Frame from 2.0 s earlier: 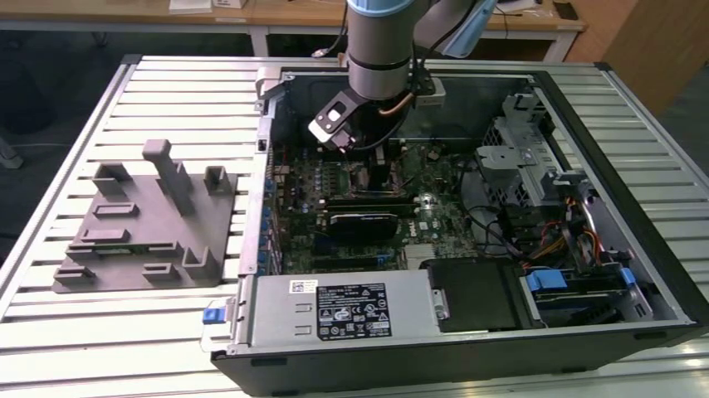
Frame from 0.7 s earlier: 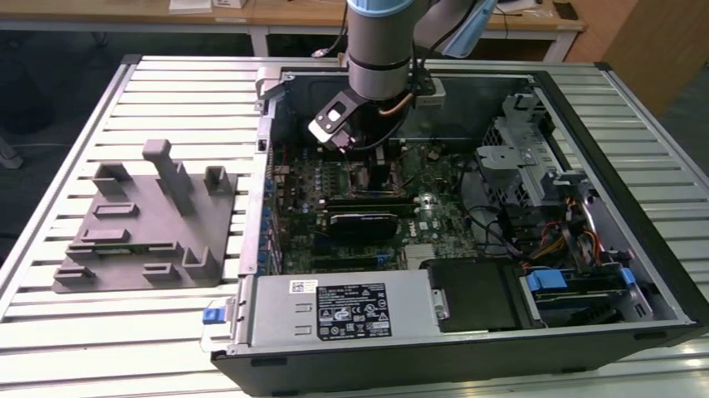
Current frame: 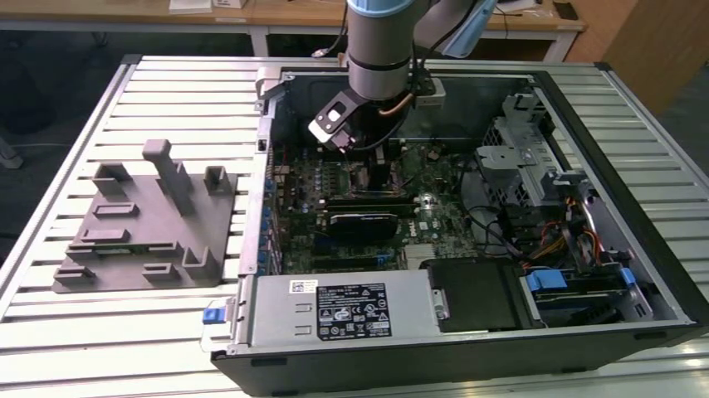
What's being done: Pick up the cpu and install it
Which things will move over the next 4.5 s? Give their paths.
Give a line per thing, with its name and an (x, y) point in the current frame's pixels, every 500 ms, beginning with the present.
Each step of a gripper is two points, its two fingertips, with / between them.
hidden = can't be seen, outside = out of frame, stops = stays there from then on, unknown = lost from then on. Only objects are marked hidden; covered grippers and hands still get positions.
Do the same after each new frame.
gripper: (375, 194)/(372, 172) (375, 193)/(372, 171) (376, 190)/(372, 168) (376, 188)/(373, 165) (376, 188)/(373, 165) (376, 186)/(373, 167) (375, 182)/(373, 173) stops

